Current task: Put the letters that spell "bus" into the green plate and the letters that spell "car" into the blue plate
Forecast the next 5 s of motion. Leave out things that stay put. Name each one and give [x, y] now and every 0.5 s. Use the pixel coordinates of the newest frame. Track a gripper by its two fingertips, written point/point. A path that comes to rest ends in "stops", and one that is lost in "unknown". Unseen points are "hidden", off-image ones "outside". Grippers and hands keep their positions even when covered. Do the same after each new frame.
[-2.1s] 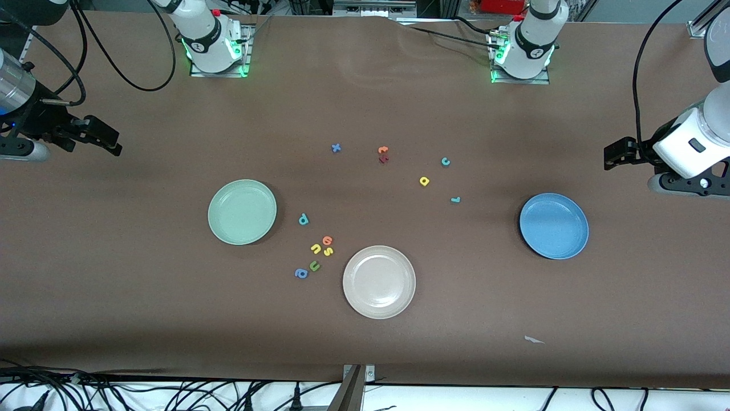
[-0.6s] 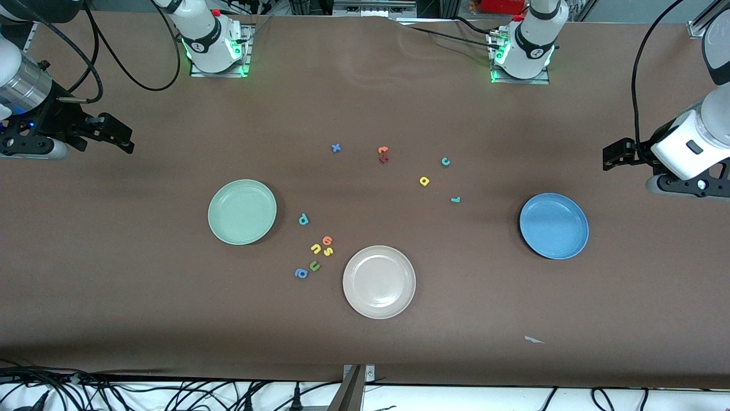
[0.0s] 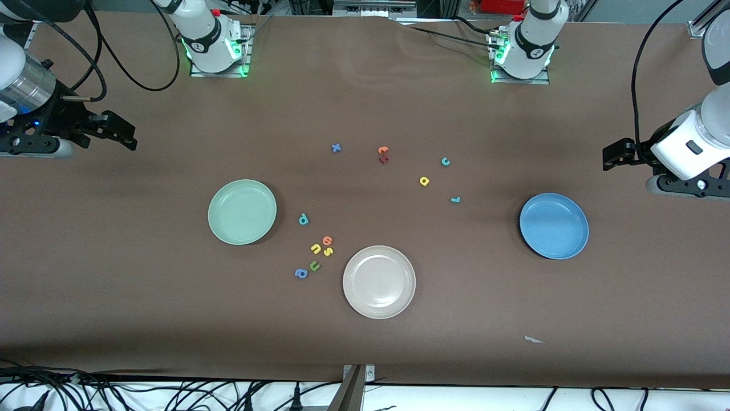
robot's right gripper: [89, 144]/[132, 147] [95, 144]/[138, 145] [95, 144]/[138, 145] [95, 144]/[138, 145] [95, 143]/[138, 145] [96, 143]/[139, 144] [119, 145]/[161, 145] [190, 183]/[228, 178] [265, 209]/[298, 208] [291, 219]/[310, 218] [291, 221]/[309, 220]

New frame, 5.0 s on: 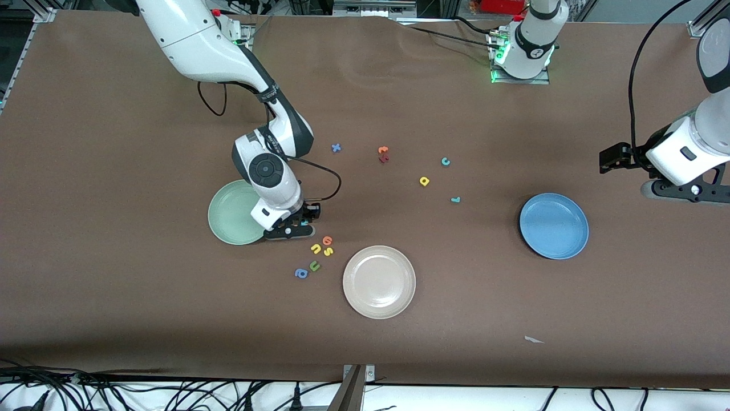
robot's left gripper: [602, 169]/[647, 173] [599, 177]/[643, 182] [589, 186]/[631, 190] [520, 208]/[557, 209] [461, 214]/[492, 210] [437, 200]/[466, 199] [440, 196]/[468, 197] [441, 195]/[465, 196] [444, 196]/[461, 196] stops
robot's right gripper: [291, 221]/[309, 220] [294, 223]/[309, 222] [297, 224]/[306, 223] [259, 226]/[269, 226] [242, 218]/[269, 217] [276, 226]/[300, 232] [304, 247]/[324, 258] [307, 249]/[324, 260] [307, 245]/[320, 253] [310, 246]/[317, 251] [295, 241]/[303, 245]

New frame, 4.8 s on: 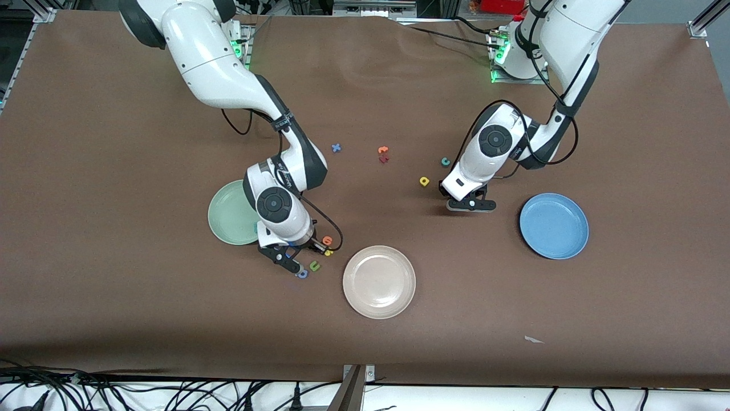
yellow letter s: [328, 251] [328, 251] [328, 251] [328, 251] [328, 251] hidden hidden hidden hidden hidden [249, 217]
robot's left gripper: [449, 197]/[459, 197] [450, 198]/[459, 198] [471, 208]/[481, 207] [504, 216]/[514, 217] [552, 220]/[568, 222] [543, 221]/[574, 226] [533, 222]/[564, 226] [515, 222]/[546, 224] [459, 200]/[488, 199] [439, 168]/[467, 168] [435, 156]/[462, 156]
robot's right gripper: [308, 244]/[315, 249] [267, 232]/[275, 236] [249, 217]/[268, 225] [283, 229]/[311, 238] [307, 249]/[329, 253] [316, 253]/[335, 253] [321, 255]/[331, 254] [320, 256]/[329, 256] [274, 250]/[284, 250] [243, 221]/[254, 222] [214, 217]/[247, 219]

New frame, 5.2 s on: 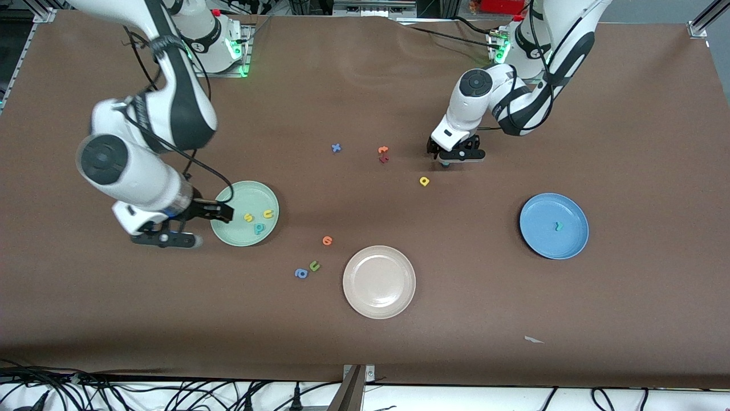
teal letter c: [446, 162] hidden hidden hidden hidden hidden hidden hidden hidden [549, 231] hidden
robot's left gripper: [435, 156]/[461, 155] [437, 159]/[454, 158] [436, 160]/[450, 159] [437, 160]/[448, 160] [438, 161]/[447, 160] [439, 161]/[447, 160] [447, 172]/[456, 171] [480, 198]/[489, 197] [537, 221]/[546, 222] [543, 224]/[560, 225] [487, 218]/[518, 219]
robot's right gripper: [189, 216]/[225, 219] [110, 183]/[154, 187] [87, 169]/[130, 173] [82, 135]/[125, 139] [62, 143]/[105, 145] [54, 145]/[97, 148] [59, 152]/[102, 154] stops

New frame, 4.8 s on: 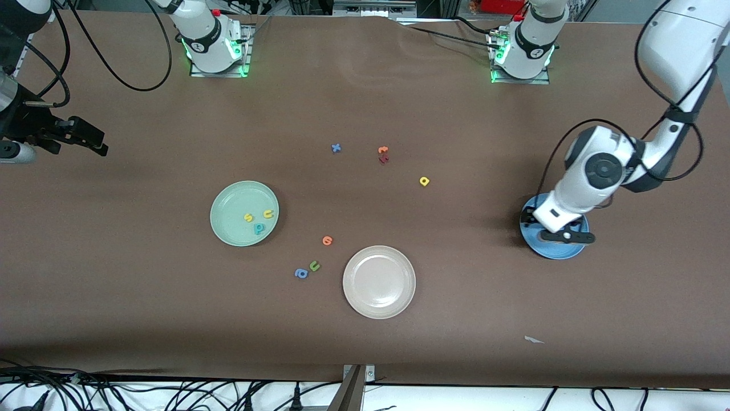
yellow letter a: [424, 180] [424, 180] hidden hidden hidden hidden hidden hidden hidden hidden [547, 205]
robot's left gripper: [526, 223]/[554, 225] [442, 204]/[472, 203] [412, 186]/[440, 184] [416, 182]/[437, 181] [417, 182]/[432, 181] [418, 182]/[429, 181] [420, 184]/[430, 183] [461, 207]/[471, 205] [531, 216]/[542, 216] [545, 220]/[569, 221] [562, 227]/[597, 227]

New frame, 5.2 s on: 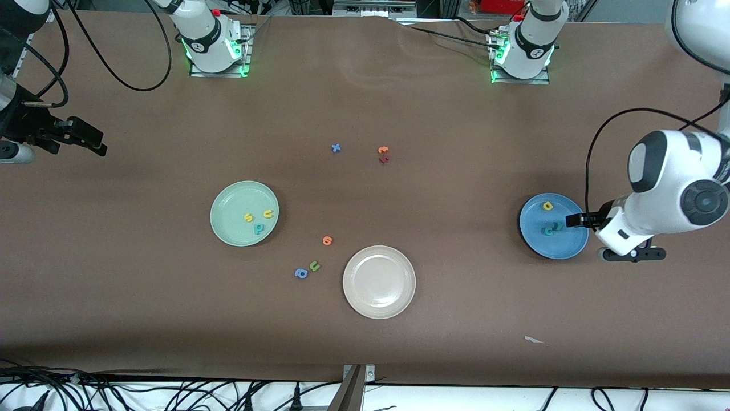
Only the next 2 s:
robot's left gripper: [570, 222]/[605, 221] [592, 192]/[631, 191] [603, 156]/[646, 157] [608, 152]/[652, 153] [607, 151]/[651, 153]

